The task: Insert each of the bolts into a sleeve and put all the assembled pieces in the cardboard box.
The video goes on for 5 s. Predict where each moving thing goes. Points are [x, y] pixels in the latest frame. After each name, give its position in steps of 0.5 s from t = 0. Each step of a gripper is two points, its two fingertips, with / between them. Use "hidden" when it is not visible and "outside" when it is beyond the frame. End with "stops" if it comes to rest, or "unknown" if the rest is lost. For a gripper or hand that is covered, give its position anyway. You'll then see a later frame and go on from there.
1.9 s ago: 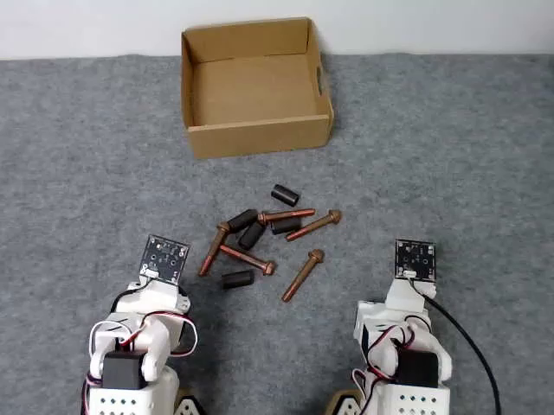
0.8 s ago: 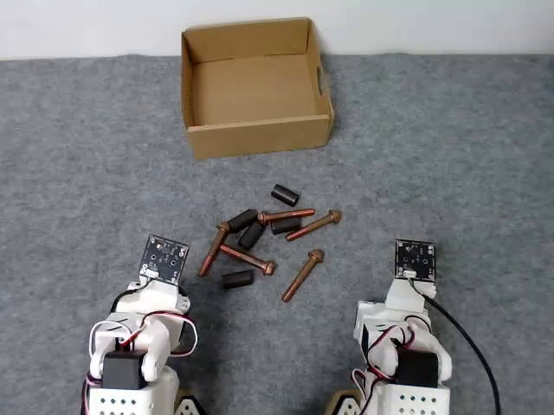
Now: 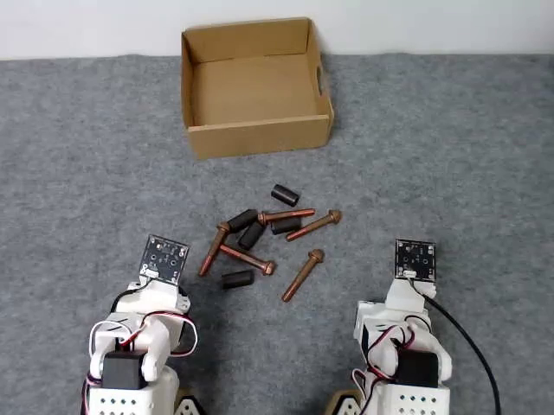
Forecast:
copper bolt: [314, 226] [314, 226] [314, 226] hidden hidden hidden [317, 233] [320, 237] stops
right gripper: [381, 311]/[390, 310] [364, 266]/[374, 265] [319, 252]/[329, 249] [308, 244]/[314, 234] [296, 235]/[300, 219] [289, 236]/[288, 213] [290, 236]/[284, 210] [292, 235]/[286, 206] [290, 233]/[286, 205] [288, 230]/[285, 204] [285, 227]/[285, 202]

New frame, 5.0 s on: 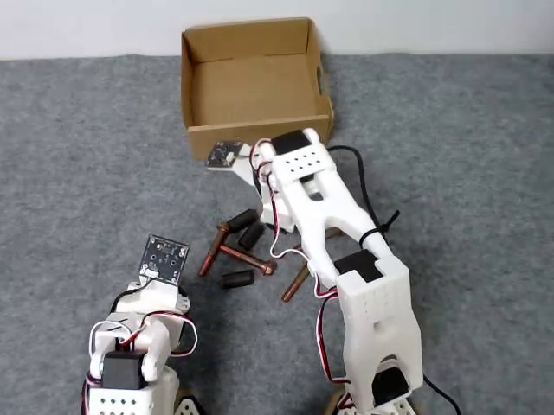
black sleeve: [280, 225] hidden hidden hidden hidden hidden hidden hidden hidden hidden [452, 290]
left gripper: [161, 304]/[170, 307] [161, 304]/[170, 307] [161, 304]/[170, 307] [161, 304]/[170, 307] [161, 304]/[170, 307] [161, 304]/[170, 307] [161, 304]/[170, 307] [179, 305]/[187, 309] [194, 292]/[202, 296] [202, 261]/[211, 268] [261, 249]/[267, 261]
right gripper: [285, 227]/[285, 202] [288, 221]/[288, 196] [291, 215]/[291, 190] [293, 210]/[293, 185] [298, 208]/[299, 186] [305, 195]/[310, 176] [326, 205]/[334, 188] [372, 255]/[385, 244] [412, 287]/[430, 282] [438, 290]/[457, 293] [439, 287]/[462, 293]

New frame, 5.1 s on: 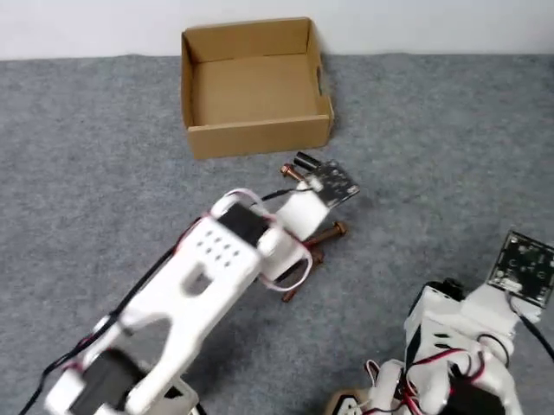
black sleeve: [452, 290] [452, 290] [452, 289] [453, 289] [450, 293] [452, 289] [395, 262] [307, 256] [274, 256] [270, 258] [267, 257]
copper bolt: [303, 275] [303, 275] [303, 275] [301, 269] [285, 251] [266, 251] [246, 244] [232, 238] [233, 240] [231, 236] [241, 241]
left gripper: [275, 247]/[280, 261] [305, 247]/[309, 275] [305, 251]/[314, 271] [305, 252]/[315, 264] [289, 233]/[299, 243] [261, 241]/[273, 250] [240, 233]/[260, 236] [215, 228]/[239, 233] [209, 228]/[232, 232] [207, 225]/[231, 227] [227, 233]/[251, 231]
right gripper: [438, 286]/[461, 292] [438, 286]/[461, 292] [438, 286]/[462, 292] [439, 286]/[462, 292] [437, 290]/[460, 295] [439, 285]/[462, 291] [382, 262]/[405, 264] [295, 258]/[318, 250] [263, 261]/[285, 246] [257, 263]/[278, 246] [255, 263]/[272, 243]

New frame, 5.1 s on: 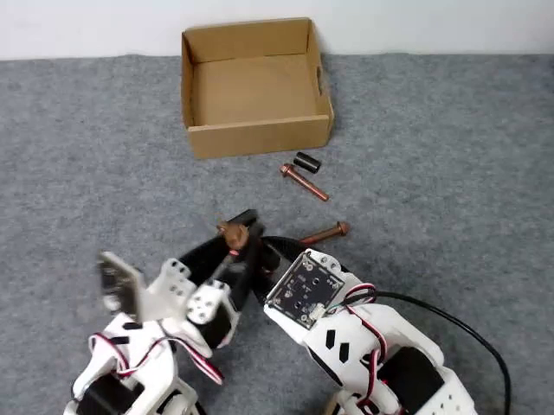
black sleeve: [267, 257] [265, 256] [306, 174] hidden hidden hidden hidden hidden hidden hidden hidden
copper bolt: [244, 243] [262, 251] [306, 168] [296, 120] [281, 83] hidden hidden hidden hidden hidden hidden
left gripper: [233, 235]/[256, 233] [216, 247]/[267, 273] [128, 230]/[136, 232] [137, 254]/[145, 256] [143, 262]/[151, 262] [144, 264]/[152, 264] [142, 263]/[151, 263] [138, 263]/[146, 263] stops
right gripper: [255, 263]/[271, 242] [257, 264]/[274, 239] [292, 177]/[319, 175] [283, 129]/[308, 125] [274, 95]/[295, 91] [276, 95]/[297, 91] [286, 114]/[307, 109] [296, 139]/[315, 120] [305, 162]/[319, 135] [306, 174]/[317, 147] [303, 184]/[309, 155]

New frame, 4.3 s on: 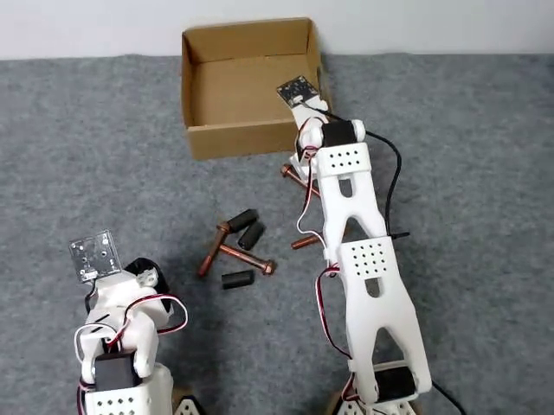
copper bolt: [304, 182] [300, 187] [296, 193] [293, 198] [293, 198] [293, 198] [293, 199] [293, 204] [294, 209] [294, 214] [293, 215]
right gripper: [307, 170]/[320, 144] [304, 180]/[312, 152] [302, 190]/[304, 160] [299, 200]/[295, 168] [292, 190]/[298, 166] [285, 181]/[301, 164] [282, 176]/[305, 164] [293, 187]/[308, 168] [304, 198]/[311, 173] [315, 201]/[321, 175] [314, 198]/[335, 179]

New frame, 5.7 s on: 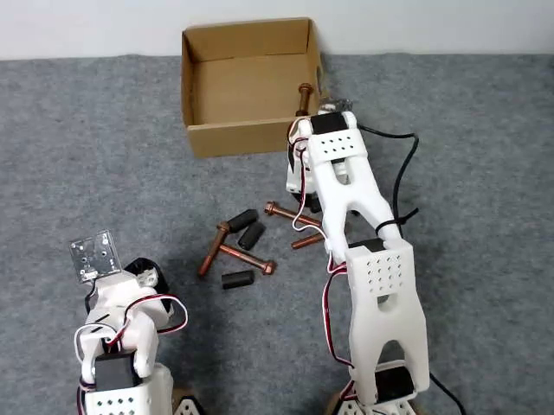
black sleeve: [322, 204] [322, 207] [323, 209] [323, 212] [326, 177] [345, 177] hidden [421, 285] [418, 290] stops
left gripper: [137, 261]/[145, 261] [137, 261]/[145, 261] [137, 261]/[145, 261] [137, 261]/[145, 261] [142, 260]/[150, 260] [159, 249]/[167, 249] [173, 235]/[181, 236] [209, 232]/[219, 239] [260, 233]/[270, 249] [292, 228]/[301, 245] [324, 223]/[332, 241]
right gripper: [312, 207]/[336, 192] [315, 211]/[334, 195] [317, 214]/[333, 197] [320, 218]/[332, 200] [322, 182]/[338, 168] [369, 216]/[386, 208] [409, 272]/[430, 273] [407, 280]/[431, 287] [404, 284]/[428, 292] stops

